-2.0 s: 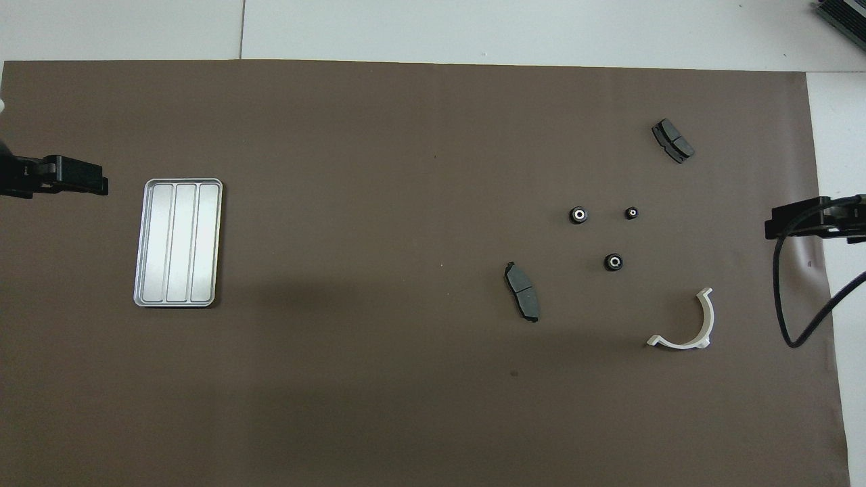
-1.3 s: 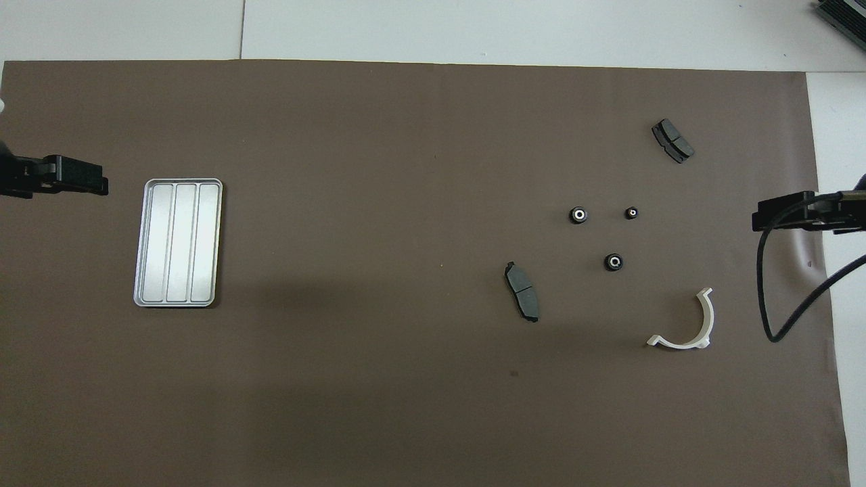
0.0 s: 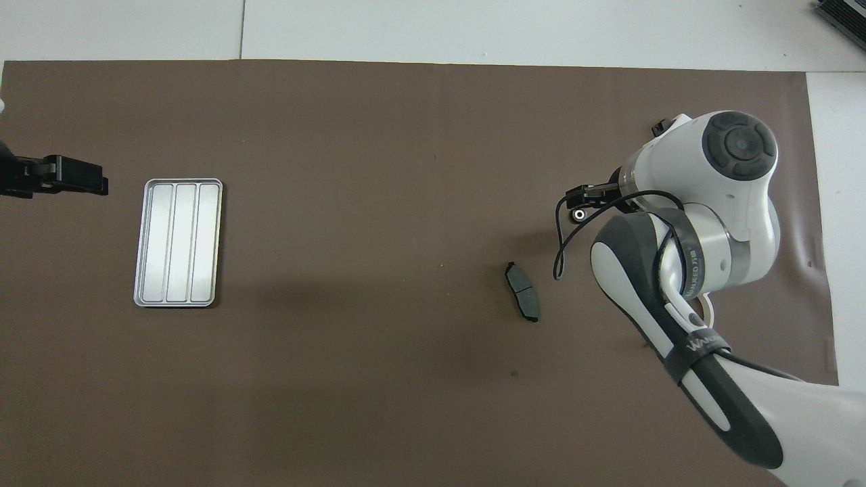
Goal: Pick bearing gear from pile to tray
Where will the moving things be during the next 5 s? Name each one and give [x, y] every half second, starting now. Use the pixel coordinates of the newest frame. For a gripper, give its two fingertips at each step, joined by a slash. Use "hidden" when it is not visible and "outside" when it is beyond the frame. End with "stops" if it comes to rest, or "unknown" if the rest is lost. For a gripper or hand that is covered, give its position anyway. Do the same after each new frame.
robot's left gripper: [99, 185]/[26, 188] [99, 185]/[26, 188] [99, 185]/[26, 188] [99, 185]/[26, 188] [99, 185]/[26, 188] [99, 185]/[26, 188] [99, 185]/[27, 188] [99, 185]/[27, 189] [99, 185]/[27, 189] [101, 188]/[30, 191] [112, 197]/[43, 200]
robot's right gripper: [628, 199]/[578, 203] [609, 204]/[562, 208] [602, 208]/[560, 211] [596, 212]/[563, 215] [589, 213]/[568, 215] [587, 213]/[570, 214] [590, 196]/[572, 197] [536, 198]/[518, 196] [460, 230]/[442, 226] [398, 249]/[381, 245] [403, 253]/[386, 249]

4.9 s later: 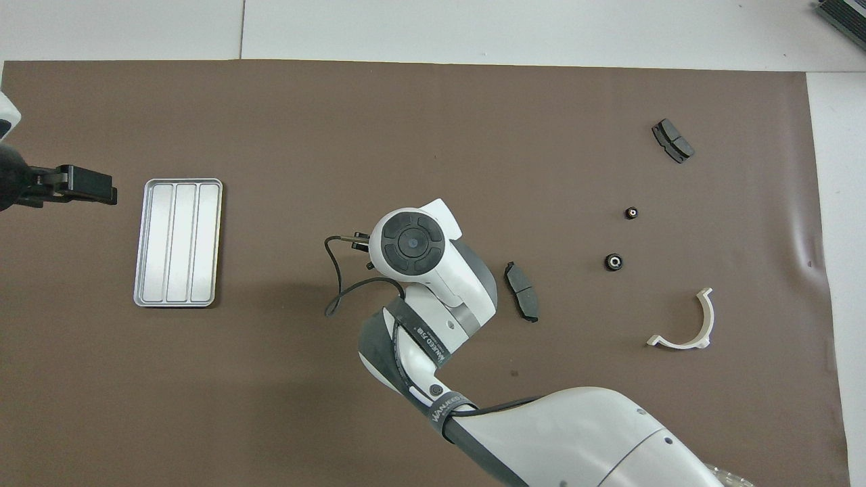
robot's left gripper: [108, 194]/[37, 198] [119, 200]/[50, 203] [175, 204]/[108, 207] [262, 204]/[200, 206] [325, 206]/[267, 209] [369, 198]/[316, 204] [405, 214]/[357, 223] [404, 234]/[359, 242] [407, 240]/[363, 247] stops
robot's right gripper: [401, 251]/[384, 247] [413, 257]/[379, 250] [463, 221]/[414, 209] [565, 184]/[514, 181] [633, 205]/[586, 214] [632, 246]/[588, 258] [635, 253]/[594, 265] [630, 257]/[597, 266] [627, 259]/[599, 267] [621, 261]/[605, 265] [620, 252]/[604, 256]

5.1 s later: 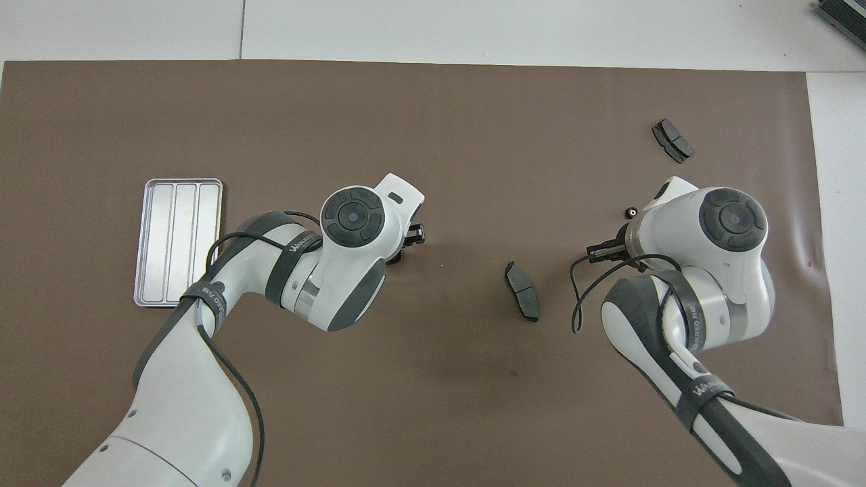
black bearing gear with silver centre: [392, 254] hidden hidden hidden hidden hidden [316, 222] [220, 209] [173, 220] [171, 238] [171, 247]
robot's left gripper: [406, 238]/[368, 245] [405, 241]/[369, 248] [405, 243]/[375, 249] [401, 245]/[380, 249] [399, 246]/[382, 249] [391, 245]/[374, 249] [327, 210]/[310, 213] [223, 195]/[205, 197] [166, 215]/[148, 214] [174, 233]/[156, 231] [180, 240]/[163, 238]
robot's right gripper: [618, 249]/[601, 252] [613, 245]/[595, 248] [612, 246]/[595, 249] [614, 245]/[596, 248] [614, 245]/[596, 248] [607, 243]/[589, 246] [545, 236]/[527, 236] [467, 229]/[448, 227] [422, 242]/[405, 240] [423, 245]/[393, 241] [458, 224]/[411, 217]

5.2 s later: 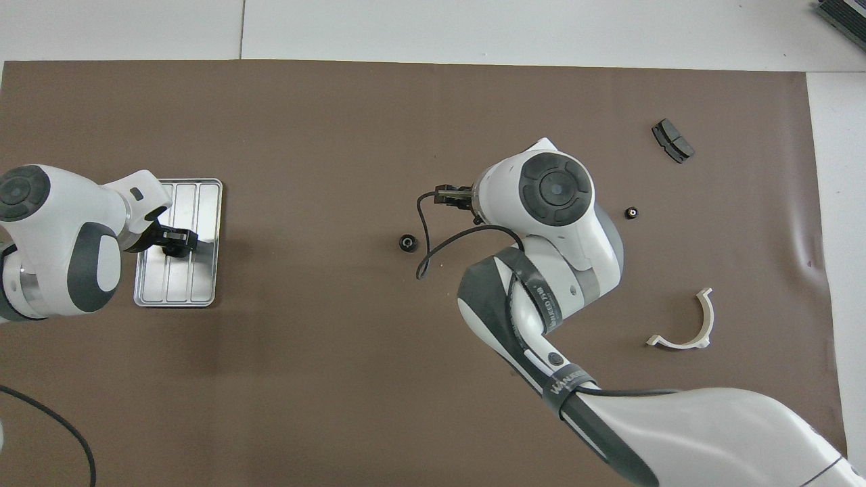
black bearing gear with silver centre: [407, 243] [407, 243] [407, 243] [407, 243] hidden hidden hidden hidden hidden hidden [245, 193]
robot's left gripper: [190, 241]/[158, 237] [201, 223]/[161, 218] [288, 218]/[249, 221] [369, 222]/[334, 229] [409, 216]/[375, 224] [417, 225]/[384, 231] [426, 237]/[395, 243] [418, 236]/[400, 240] [415, 236]/[398, 239] [350, 198]/[333, 202] [252, 188]/[233, 189]
robot's right gripper: [508, 202]/[458, 196] [621, 179]/[572, 187] [666, 188]/[621, 202] [653, 204]/[620, 216] [649, 207]/[622, 216] [642, 208]/[625, 214] [636, 209]/[626, 213] [618, 201]/[607, 203] [580, 201]/[568, 200] [531, 211]/[518, 209] [453, 234]/[441, 232]

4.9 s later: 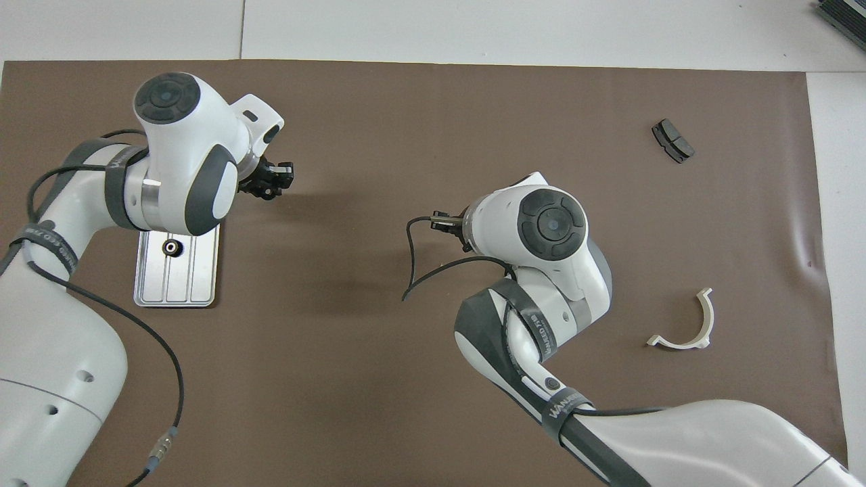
black bearing gear with silver centre: [268, 192] [195, 207] [166, 233] [155, 257] [163, 262] [177, 264] [179, 264] hidden hidden [179, 264] [179, 264]
robot's left gripper: [276, 187]/[258, 189] [198, 203]/[179, 202] [155, 240]/[138, 237] [156, 256]/[139, 253] [163, 259]/[146, 255] [186, 261]/[168, 257] [182, 251]/[142, 242] [257, 230]/[216, 231] [352, 238]/[316, 245] [413, 235]/[382, 242] [429, 230]/[399, 237]
robot's right gripper: [467, 228]/[455, 226] [430, 246]/[419, 244] [443, 244]/[411, 237] [526, 176]/[478, 166] [607, 147]/[552, 138] [670, 140]/[608, 132] [794, 169]/[720, 164] [849, 206]/[769, 196] outside/[784, 209] [854, 236]/[775, 225] [851, 237]/[772, 226]

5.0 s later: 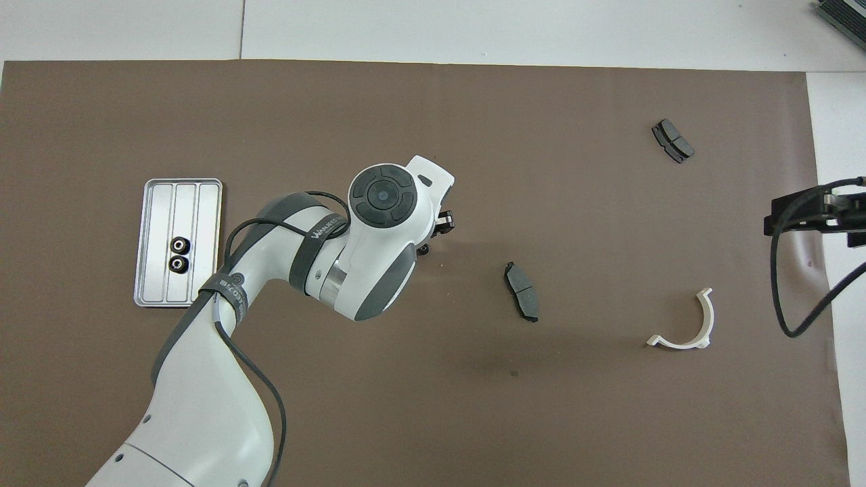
small black bearing gear: [424, 249] hidden hidden hidden hidden hidden hidden hidden hidden hidden [299, 196]
robot's left gripper: [429, 230]/[399, 237] [436, 234]/[407, 241] [441, 244]/[413, 250] [438, 244]/[413, 250] [432, 245]/[414, 249] [428, 246]/[415, 249] [428, 246]/[415, 249] [427, 246]/[415, 249] [424, 242]/[412, 244] [375, 211]/[363, 214] [278, 190]/[265, 191]

